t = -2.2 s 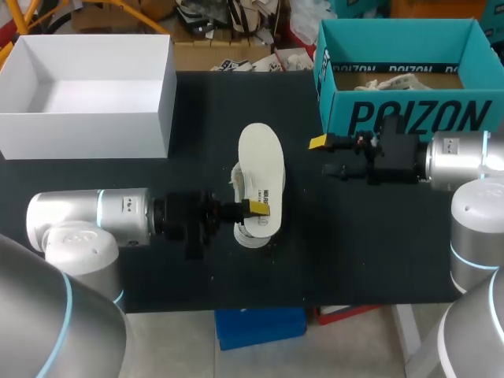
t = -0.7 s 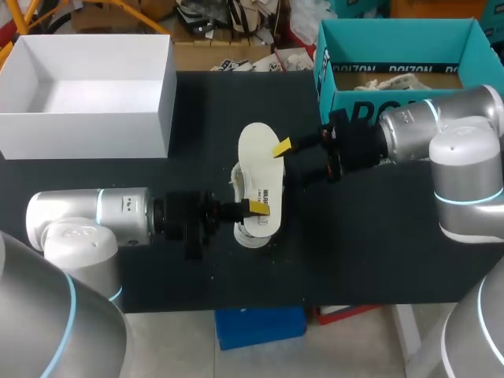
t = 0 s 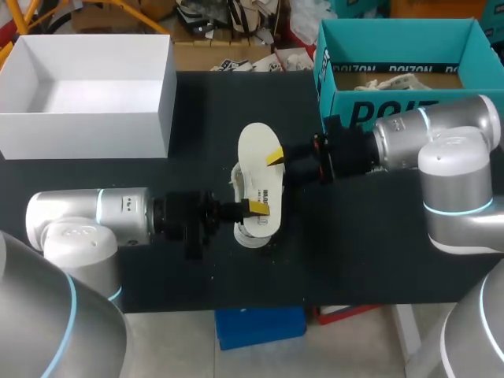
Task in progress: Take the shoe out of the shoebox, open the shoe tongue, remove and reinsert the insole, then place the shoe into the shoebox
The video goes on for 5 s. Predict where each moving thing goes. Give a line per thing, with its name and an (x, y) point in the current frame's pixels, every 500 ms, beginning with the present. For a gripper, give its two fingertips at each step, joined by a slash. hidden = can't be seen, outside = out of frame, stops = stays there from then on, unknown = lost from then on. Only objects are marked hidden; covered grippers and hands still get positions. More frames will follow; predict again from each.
robot's left gripper: (268, 211)/(268, 213) (268, 211)/(268, 213) (267, 212)/(265, 217) (266, 205)/(245, 220) (260, 193)/(227, 201) (262, 195)/(220, 193) (276, 194)/(228, 194) (285, 198)/(236, 199) (286, 205)/(237, 207) (281, 195)/(234, 196) (280, 169)/(234, 171)
robot's right gripper: (266, 163)/(271, 180) (264, 170)/(264, 172) stops

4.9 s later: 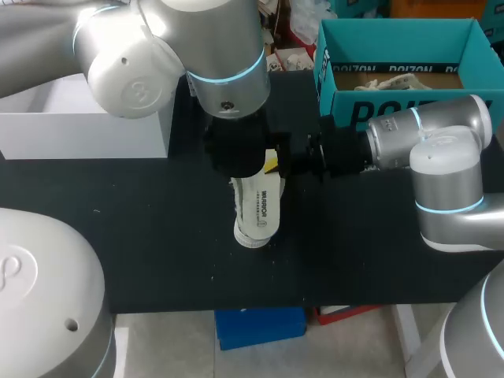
robot's left gripper: (281, 174)/(235, 175) (277, 150)/(232, 152) (277, 133)/(234, 135) (278, 123)/(236, 126) (282, 134)/(240, 137) (285, 166)/(239, 168) (291, 187)/(243, 187) (283, 191)/(239, 195) (254, 187)/(218, 195) (246, 189)/(218, 203) (238, 178)/(223, 203)

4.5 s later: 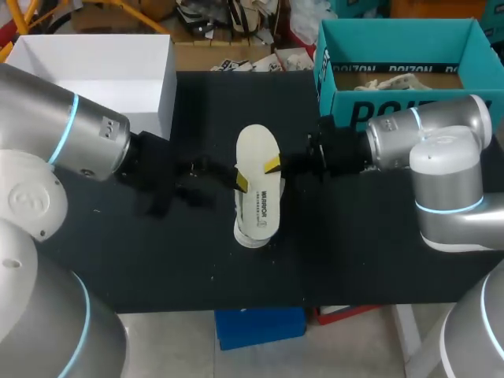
white insole: (258, 181) (258, 181) (258, 181) (258, 181) (258, 181) (259, 181) (256, 189) (247, 210) (224, 241) (213, 250) (215, 253)
robot's left gripper: (246, 189)/(218, 203) (238, 178)/(223, 203) (234, 179)/(230, 203) (247, 175)/(248, 192) (258, 177)/(258, 185) (261, 178)/(261, 180) (262, 181)/(262, 182) (249, 207)/(248, 209) (225, 239)/(224, 241) (216, 248)/(215, 250) (220, 249)/(218, 250)
robot's right gripper: (263, 170)/(263, 172) (263, 170)/(263, 172) (263, 170)/(263, 172) (263, 170)/(263, 172) (263, 170)/(263, 172) (263, 170)/(263, 171) (264, 164)/(267, 172) (288, 167)/(305, 193) (313, 177)/(334, 204) (324, 177)/(346, 203) (324, 176)/(347, 202)

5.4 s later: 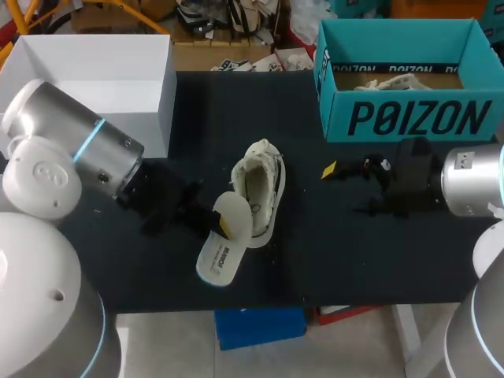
white insole: (225, 239) (235, 234) (243, 227) (246, 220) (248, 212) (251, 205) (251, 204) (251, 207) (253, 204) (254, 201) (255, 198)
robot's left gripper: (230, 236)/(228, 238) (239, 232)/(237, 234) (246, 226)/(245, 228) (250, 219)/(248, 221) (252, 214)/(250, 216) (254, 205)/(253, 207) (264, 199)/(253, 209) (261, 212)/(251, 222) (254, 221)/(249, 226) (252, 220)/(250, 222) (256, 213)/(254, 215)

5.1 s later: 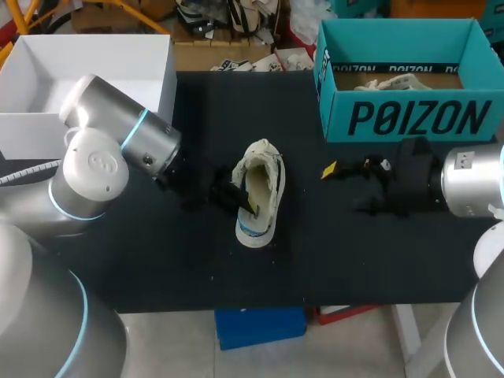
robot's left gripper: (256, 213)/(254, 215) (256, 209)/(254, 211) (259, 205)/(255, 209) (267, 201)/(250, 220) (256, 215)/(254, 217) (257, 212)/(255, 215) (259, 207)/(257, 209) (271, 199)/(254, 215) (255, 197)/(237, 207) (243, 210)/(243, 210) (250, 217)/(250, 217)

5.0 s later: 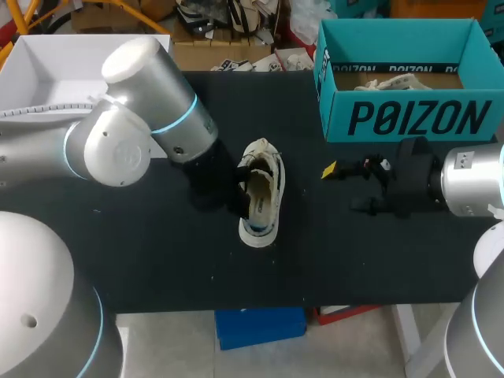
robot's left gripper: (250, 217)/(250, 217) (253, 222)/(253, 222) (246, 215)/(246, 215) (247, 214)/(247, 214) (251, 214)/(251, 214) (247, 210)/(247, 210) (249, 218)/(249, 218) (255, 225)/(255, 225) (260, 225)/(260, 225) (255, 202)/(255, 202) (248, 189)/(235, 194)

